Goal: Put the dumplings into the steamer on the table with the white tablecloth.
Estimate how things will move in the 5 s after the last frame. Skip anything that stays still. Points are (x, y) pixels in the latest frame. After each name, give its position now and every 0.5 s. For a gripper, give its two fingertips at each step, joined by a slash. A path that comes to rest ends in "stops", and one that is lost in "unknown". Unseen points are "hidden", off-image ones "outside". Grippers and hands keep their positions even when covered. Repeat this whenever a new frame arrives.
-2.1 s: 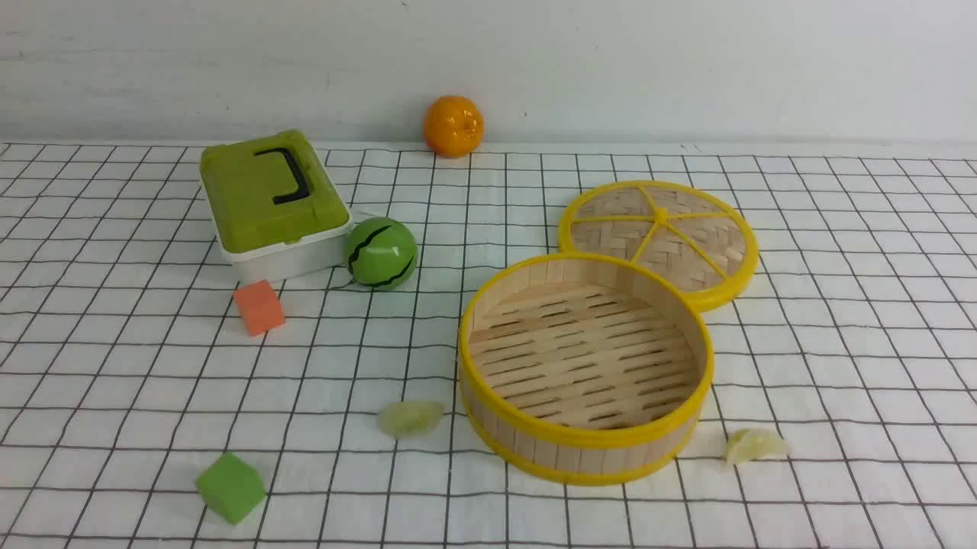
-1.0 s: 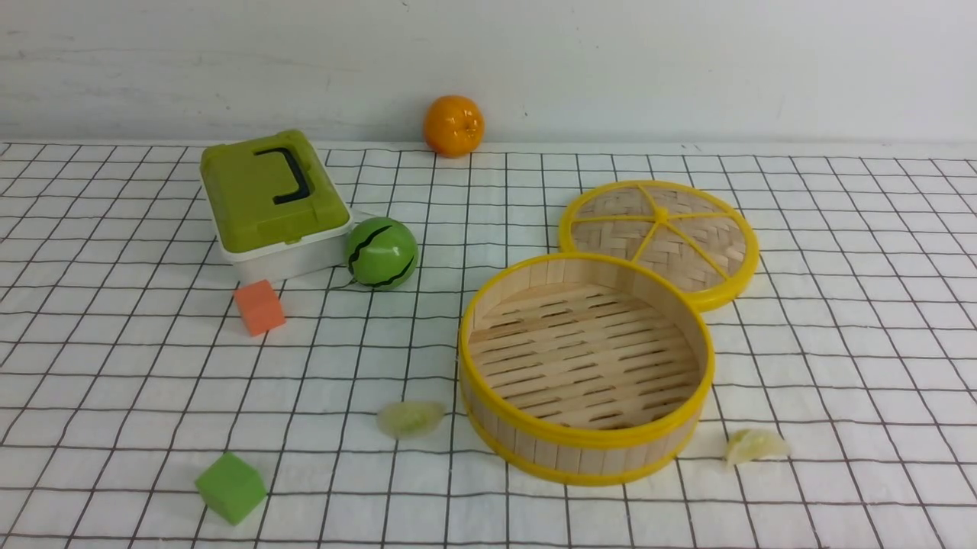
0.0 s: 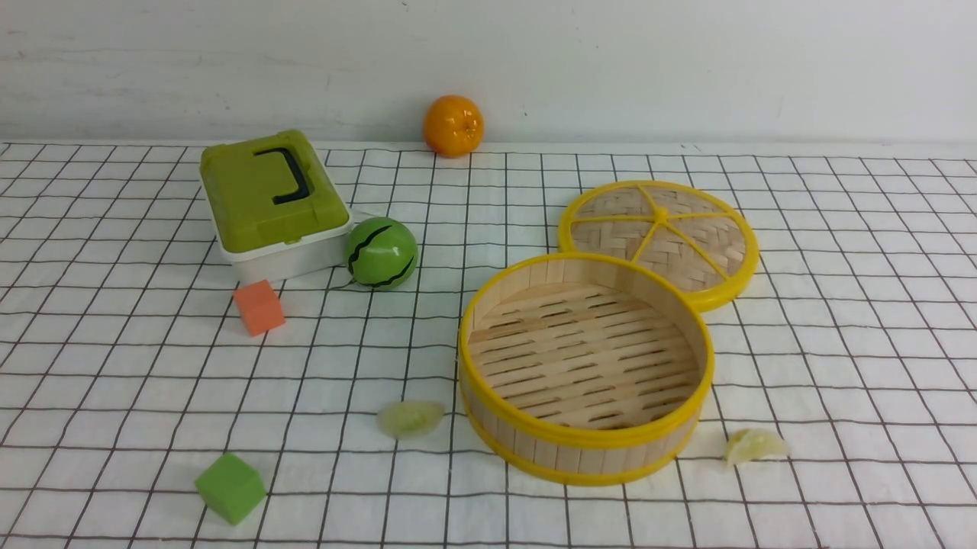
pale green dumpling: (411, 416) (411, 416) (411, 416) (411, 416) (410, 417) (409, 418) (408, 419) (414, 383) (437, 353) (523, 346) (592, 341)
robot's left gripper: outside outside (18, 520)/outside (27, 416)/(53, 400) (164, 424)/(203, 433) (334, 375)/(372, 399) (393, 376)/(432, 415) (403, 410)/(434, 444) (455, 289)/(486, 301) (590, 277)/(625, 281) (585, 331)/(618, 333)
robot's right gripper: outside outside (970, 547)/outside outside (877, 343)/(877, 343) (845, 510)/(845, 509) (846, 518)/(847, 515) (846, 519)/(847, 514) (845, 520)/(847, 513) outside outside

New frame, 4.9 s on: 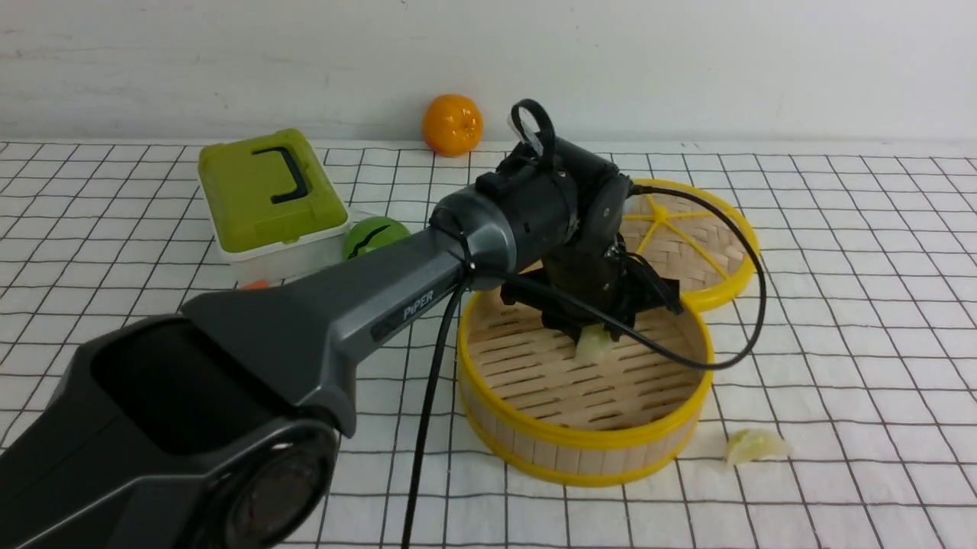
pale green dumpling: (754, 445) (754, 445) (754, 445) (754, 445) (754, 445) (754, 445) (748, 449) (756, 383) (615, 343) (569, 374) (565, 374)
robot's left gripper: (586, 330)/(617, 332) (554, 241)/(605, 250) (400, 79)/(474, 95) (161, 494)/(229, 529) outside outside outside outside outside outside outside
robot's right gripper: outside outside (910, 492)/(920, 488) (850, 463)/(882, 436) (801, 462)/(815, 406) (771, 470)/(777, 426) (738, 475)/(736, 439) (762, 405)/(770, 383) (611, 328)/(629, 310) (557, 376)/(579, 363) (562, 347)/(603, 322)

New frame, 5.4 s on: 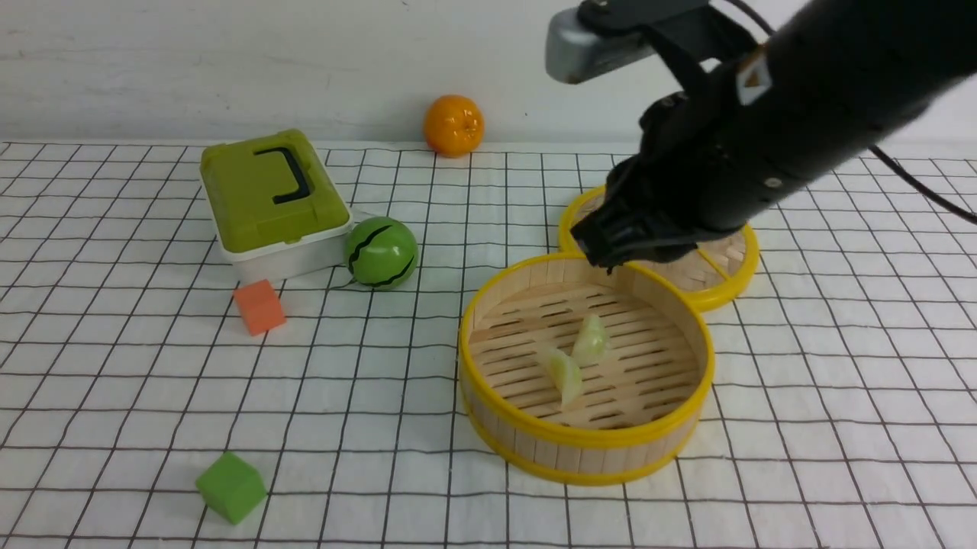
robot's right gripper: (595, 250)/(606, 244) (749, 244)/(749, 244) (848, 238)/(849, 237) (844, 246)/(846, 245) (975, 463)/outside outside outside outside stops

